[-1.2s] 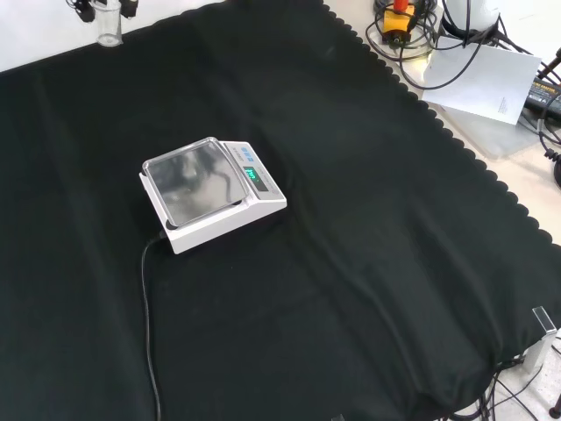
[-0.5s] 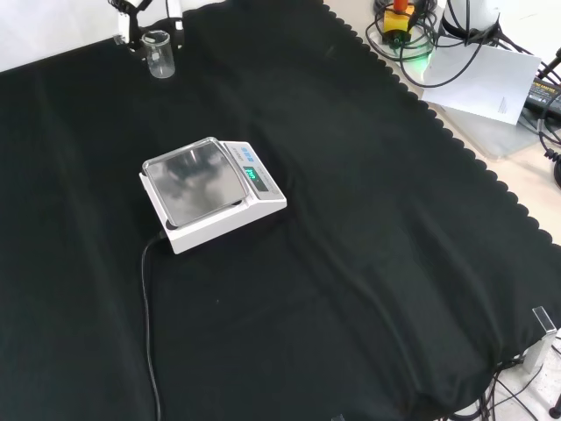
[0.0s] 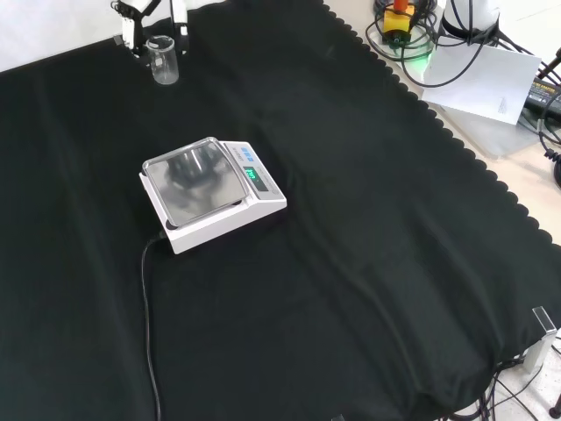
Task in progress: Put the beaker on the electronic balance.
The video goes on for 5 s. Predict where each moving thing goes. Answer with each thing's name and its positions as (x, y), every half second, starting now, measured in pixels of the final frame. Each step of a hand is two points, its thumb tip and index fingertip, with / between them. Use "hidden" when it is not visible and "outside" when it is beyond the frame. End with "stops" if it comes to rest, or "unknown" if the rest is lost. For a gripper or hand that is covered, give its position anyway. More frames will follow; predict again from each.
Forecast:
clear glass beaker: (163, 60) (174, 77) (178, 89) (190, 106) (202, 124) (205, 136) (197, 143) (190, 149) stops
white five-fingered robot hand: (182, 53)/(147, 64) (193, 69)/(158, 80) (198, 79)/(163, 92) (210, 97)/(175, 110) (221, 114)/(187, 128) (225, 127)/(190, 140) (217, 132)/(182, 148) (210, 137)/(175, 156) stops

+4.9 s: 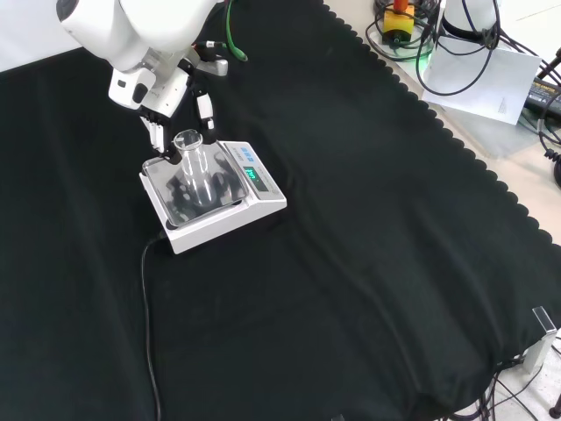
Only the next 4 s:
white five-fingered robot hand: (210, 140)/(176, 160) (210, 140)/(177, 160) (210, 142)/(176, 162) (210, 143)/(175, 163) (210, 142)/(167, 164) (216, 140)/(153, 166) (226, 135)/(151, 163) (227, 120)/(144, 145) (223, 104)/(139, 125)

